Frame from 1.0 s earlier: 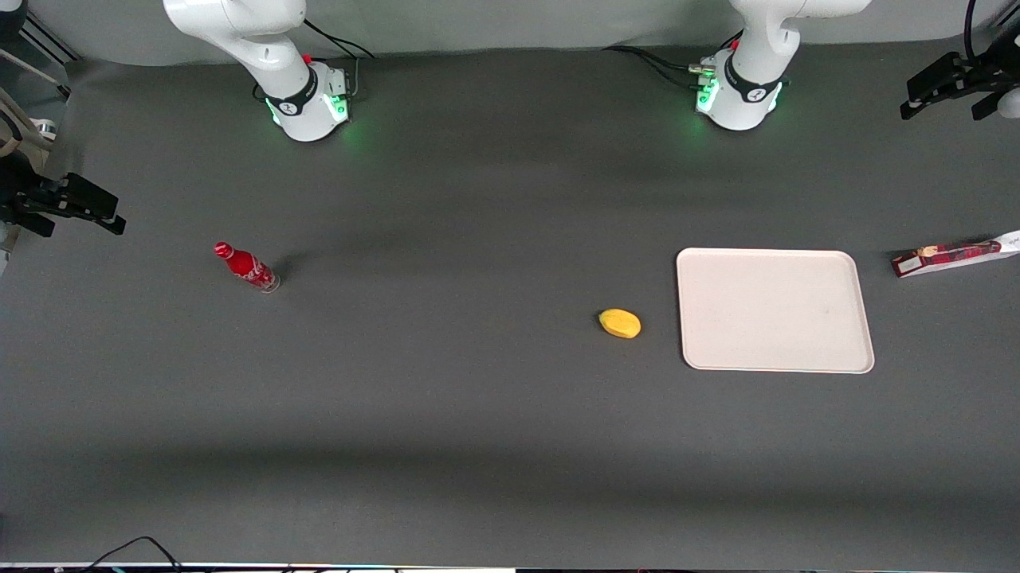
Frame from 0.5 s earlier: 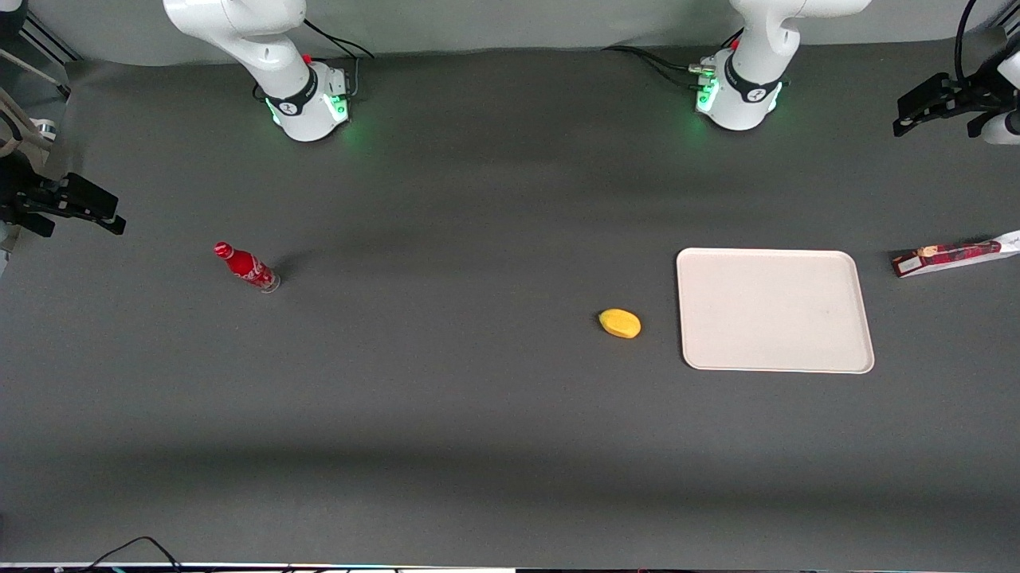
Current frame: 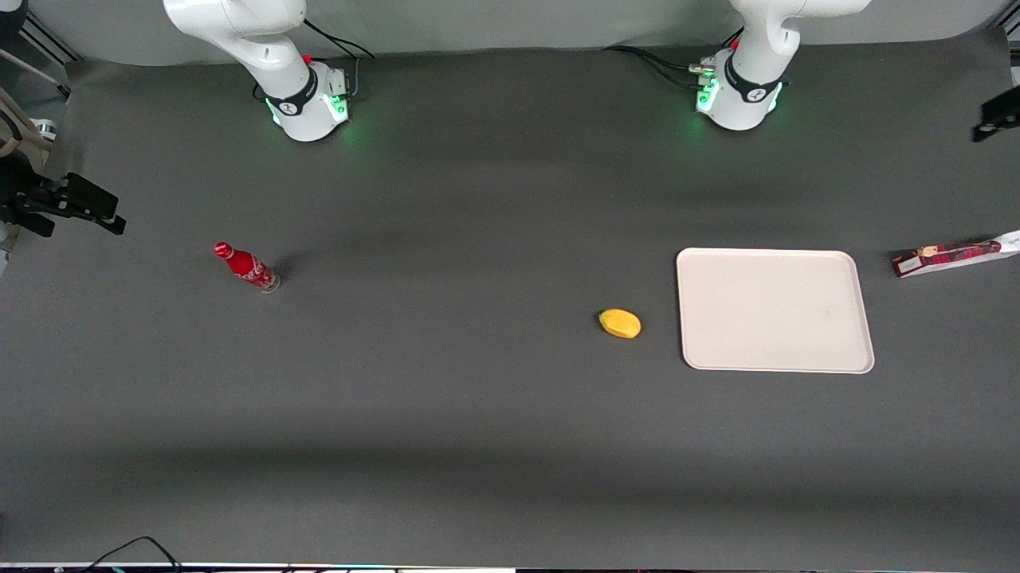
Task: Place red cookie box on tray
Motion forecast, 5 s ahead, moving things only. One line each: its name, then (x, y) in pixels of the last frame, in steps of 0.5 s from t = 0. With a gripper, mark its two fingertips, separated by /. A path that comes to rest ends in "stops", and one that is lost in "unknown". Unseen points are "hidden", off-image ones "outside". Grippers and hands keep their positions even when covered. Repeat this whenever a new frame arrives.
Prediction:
red cookie box: (959, 255) (959, 255) (959, 255) (959, 255) (960, 254) (976, 241) (995, 217) (956, 230) (889, 260) (862, 271) (859, 281)
gripper: (978, 136)/outside outside (996, 210)/outside (955, 227)/(975, 263) (952, 245)/(960, 259) (992, 244)/(994, 246) outside (950, 248)/(954, 248) (878, 260)/(881, 260) (859, 280)/(862, 280) (865, 286)/(899, 287)

